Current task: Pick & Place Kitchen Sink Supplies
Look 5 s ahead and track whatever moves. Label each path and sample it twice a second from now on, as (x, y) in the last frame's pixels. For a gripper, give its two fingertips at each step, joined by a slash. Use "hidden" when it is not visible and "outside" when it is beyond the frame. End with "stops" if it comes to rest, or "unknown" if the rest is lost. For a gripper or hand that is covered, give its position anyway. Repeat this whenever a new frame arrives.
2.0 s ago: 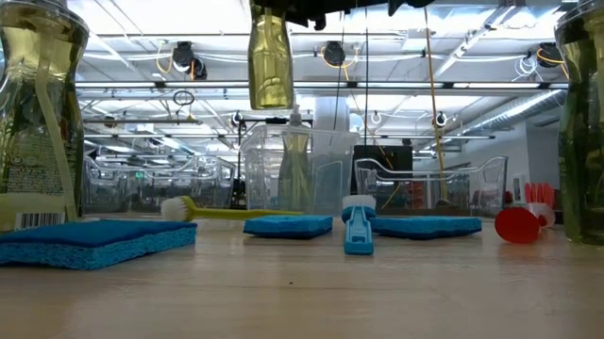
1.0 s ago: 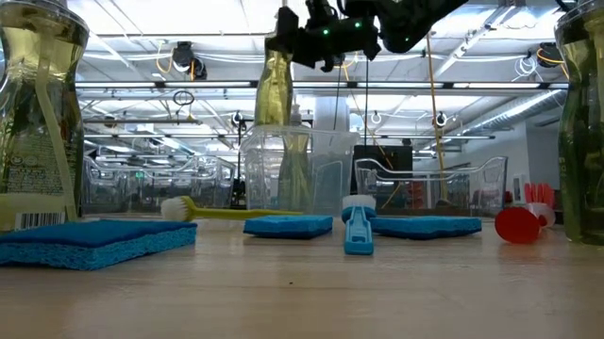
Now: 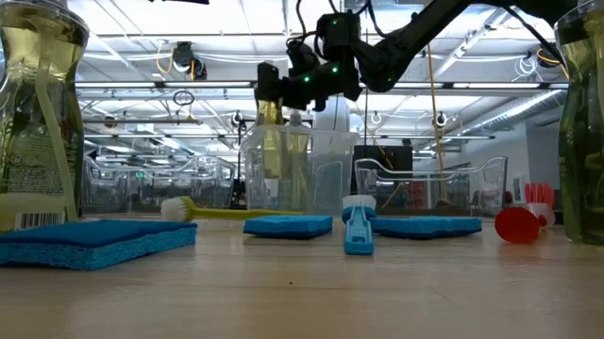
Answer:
small yellow soap pump bottle: (271, 126) (271, 140) (273, 150) (274, 156) (274, 157) stops
robot's right gripper: (259, 91)/(273, 96) (262, 105)/(276, 109) (259, 118)/(274, 121) (257, 117)/(277, 121) (257, 116)/(278, 121) (255, 111)/(276, 115) (252, 111)/(273, 115) (251, 118)/(270, 118) (250, 119)/(271, 116) (248, 113)/(273, 109) (252, 96)/(277, 90)

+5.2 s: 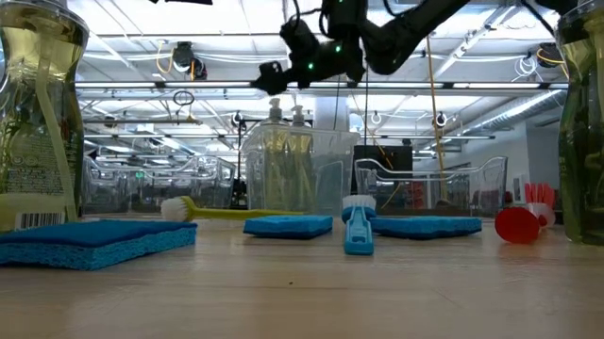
robot's right gripper: (256, 81)/(281, 74) (284, 59)/(302, 51) (355, 45)/(365, 46) outside/(440, 16) outside outside/(534, 6) outside/(493, 64) outside/(486, 19) outside/(520, 1) outside/(549, 29) outside/(568, 33)

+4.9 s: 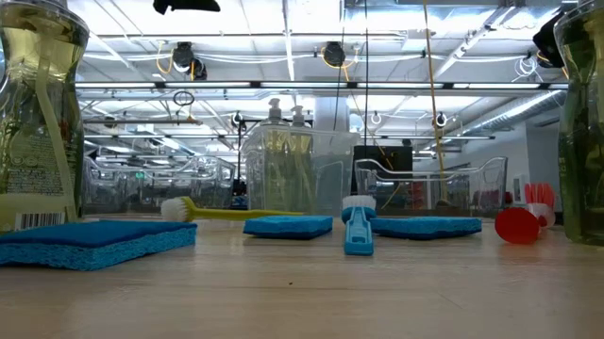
robot's right gripper: outside/(569, 33) outside/(548, 42) outside/(532, 46) outside/(537, 30) outside/(523, 33) outside/(520, 21) outside/(521, 23) stops

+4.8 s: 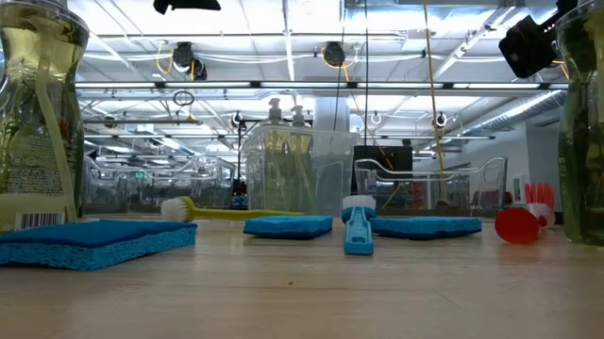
large yellow soap pump bottle: (593, 115) (593, 115) (593, 115) (593, 115) (593, 115) (600, 108) (601, 105) (568, 107) (549, 36) (455, 38) (395, 36)
robot's left gripper: (223, 7)/outside (223, 7)/outside (223, 7)/outside (223, 7)/outside (223, 7)/outside (223, 6)/outside (223, 7)/outside (223, 6)/outside (222, 9)/outside (231, 10)/outside (272, 19)/outside
robot's right gripper: outside/(523, 26) outside/(523, 26) outside/(524, 27) outside/(526, 38) outside/(537, 29) outside/(545, 19) outside/(550, 4) outside outside outside outside

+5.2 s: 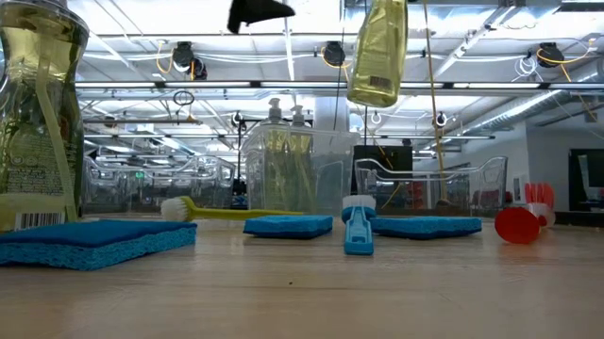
large yellow soap pump bottle: (380, 34) (356, 40) (326, 48) (305, 48) (300, 50) (299, 50) (296, 59) (296, 55) (297, 49) (312, 90) (311, 121)
robot's left gripper: (297, 9)/outside (314, 11)/outside (318, 10)/outside (317, 25)/outside (321, 15)/outside (320, 16)/outside (317, 25)/(324, 4) (312, 14)/outside (297, 23)/(307, 10) (315, 59)/(326, 51) (318, 85)/(331, 80)
robot's right gripper: outside outside outside outside outside outside outside outside/(348, 9) outside/(371, 18) (371, 5)/(371, 25) (365, 19)/(365, 39)

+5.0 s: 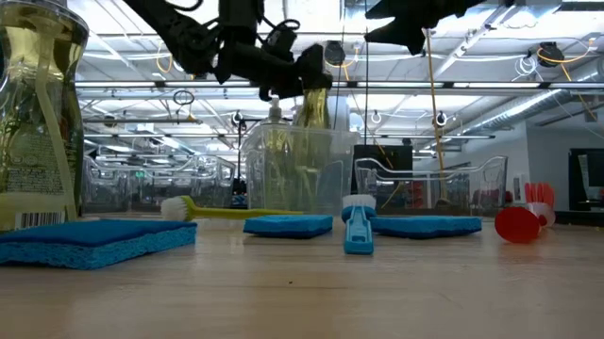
large yellow soap pump bottle: (311, 121) (309, 137) (309, 140) (308, 149) (306, 151) (308, 155) (309, 156) (306, 158) stops
robot's left gripper: (318, 85)/(331, 80) (317, 99)/(331, 95) (316, 105)/(330, 101) (316, 112)/(330, 109) (315, 115)/(329, 112) (313, 116)/(331, 113) (314, 115)/(333, 112) (315, 114)/(336, 111) (317, 100)/(338, 96) (309, 65)/(331, 59) (310, 2)/outside

